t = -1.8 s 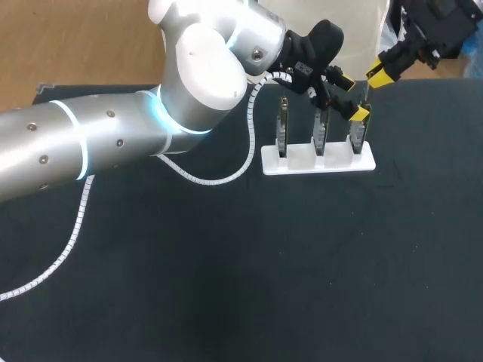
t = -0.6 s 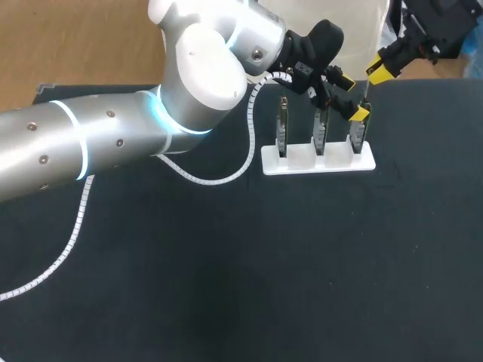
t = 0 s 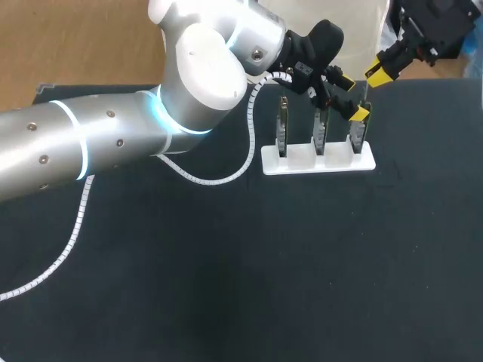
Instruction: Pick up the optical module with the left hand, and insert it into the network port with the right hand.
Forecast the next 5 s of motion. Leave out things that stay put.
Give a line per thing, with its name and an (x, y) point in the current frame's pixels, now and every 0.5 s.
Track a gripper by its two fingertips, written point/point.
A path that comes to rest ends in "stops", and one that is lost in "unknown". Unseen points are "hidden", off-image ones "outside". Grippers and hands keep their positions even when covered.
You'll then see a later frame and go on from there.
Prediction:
small metal optical module: (365, 92) (365, 95) (366, 95) (366, 95) (366, 95) (366, 95) (366, 96) (365, 98) (365, 102) stops
robot's right gripper: (369, 82)/(368, 78) (372, 87)/(366, 72) (388, 81)/(375, 55) (382, 74)/(374, 61) (369, 72)/(369, 71) (368, 75)/(368, 75) (366, 79)/(365, 79) (365, 83)/(365, 83) (364, 88)/(364, 88) (363, 91)/(363, 91) (363, 93)/(363, 93)

